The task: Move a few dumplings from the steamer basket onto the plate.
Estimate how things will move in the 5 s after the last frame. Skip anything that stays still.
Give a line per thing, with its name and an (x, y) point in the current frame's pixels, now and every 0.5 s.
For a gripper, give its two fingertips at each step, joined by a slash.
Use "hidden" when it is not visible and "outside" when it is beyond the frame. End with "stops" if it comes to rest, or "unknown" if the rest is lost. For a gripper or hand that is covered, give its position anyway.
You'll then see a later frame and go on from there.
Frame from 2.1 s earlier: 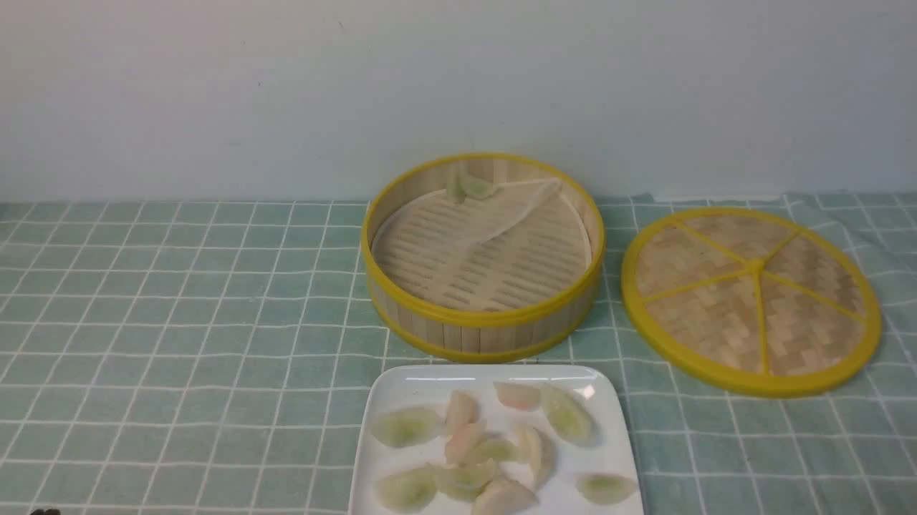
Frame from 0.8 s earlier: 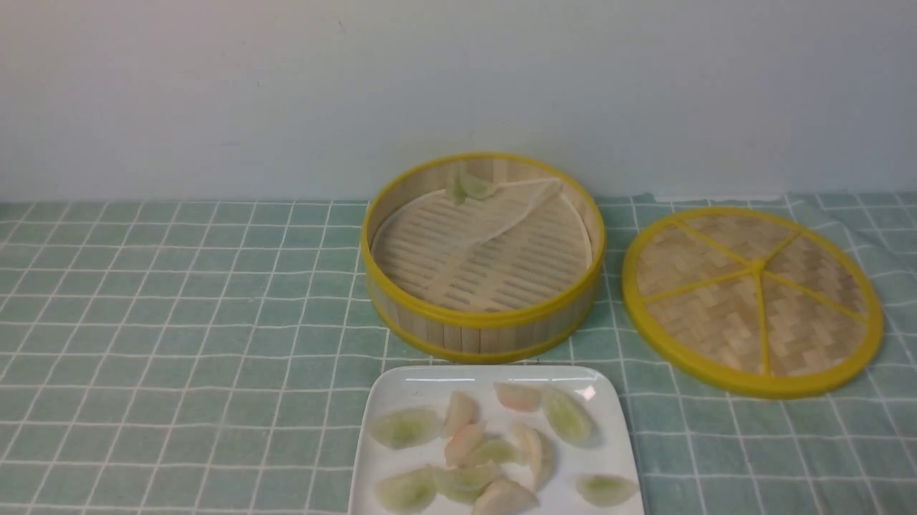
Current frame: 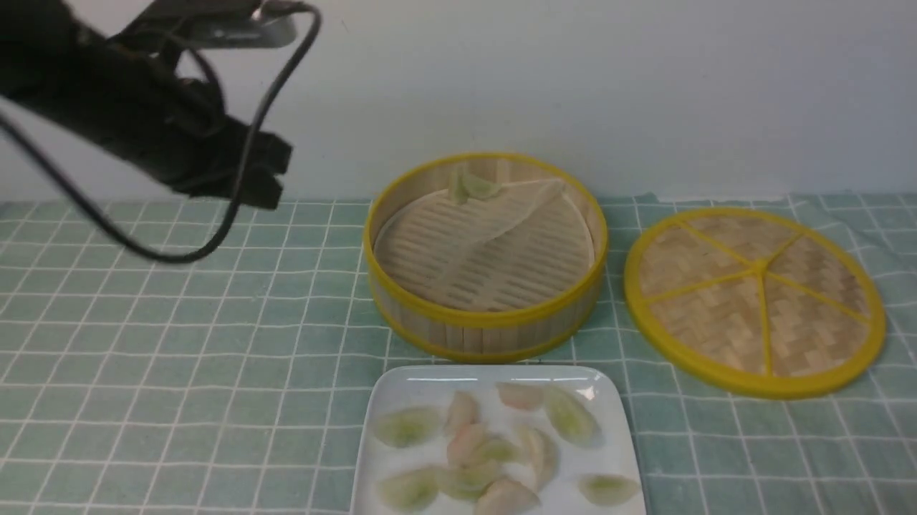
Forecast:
pale green dumpling: (457, 187) (457, 187) (457, 187) hidden hidden hidden hidden (413, 202) hidden hidden hidden
pale green dumpling: (477, 186) (477, 186) (477, 186) hidden hidden hidden hidden (503, 190) hidden hidden hidden
robot's left gripper: (271, 199)/(271, 199) (432, 130)/(432, 130) (447, 150)/(447, 150) (443, 182)/(472, 192) (453, 187)/(479, 195) (438, 173)/(447, 176) (465, 100)/(475, 103) (382, 260)/(394, 265) (501, 462)/(512, 474) outside (528, 260)/(531, 263)

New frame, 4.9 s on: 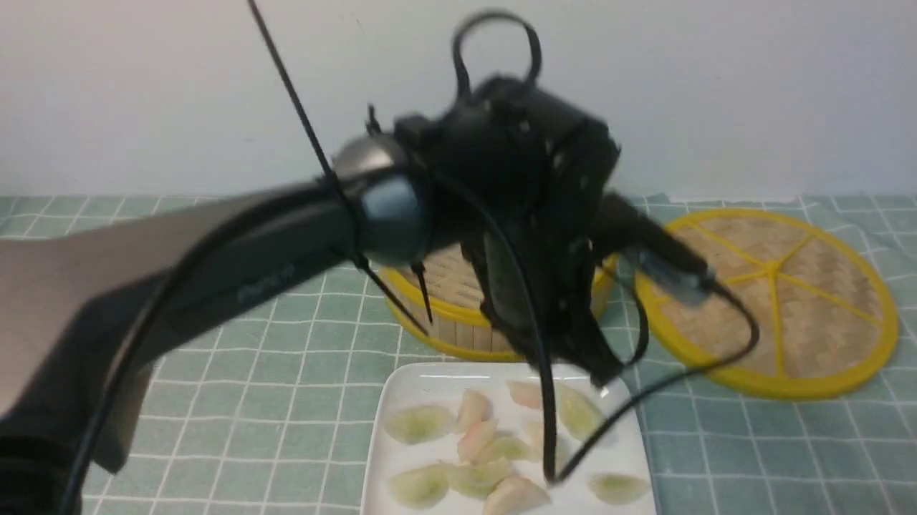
pale green dumpling: hidden (499, 190) (499, 190) (499, 190) (495, 190) (494, 190) hidden hidden hidden hidden (401, 100)
robot's left gripper: (527, 349)/(541, 363) (499, 145)/(502, 147) (485, 148)/(523, 168) (449, 175)/(462, 178) (453, 145)/(454, 145) (473, 167)/(492, 181) (485, 177)/(508, 197) (490, 194)/(510, 214) (502, 201)/(511, 209) (421, 160)/(430, 166) (377, 74)/(392, 79)

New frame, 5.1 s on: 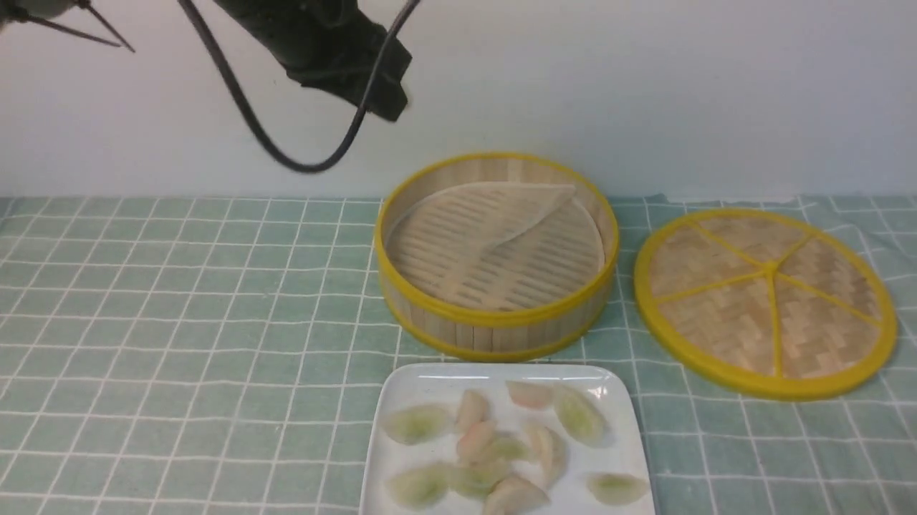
robot's left gripper: (380, 111)/(396, 117) (464, 447)/(476, 462) (518, 496)/outside (510, 355)/(517, 362) (320, 182)/(320, 182) (41, 379)/(41, 379) (83, 478)/(83, 478) (77, 506)/(77, 506) outside outside outside

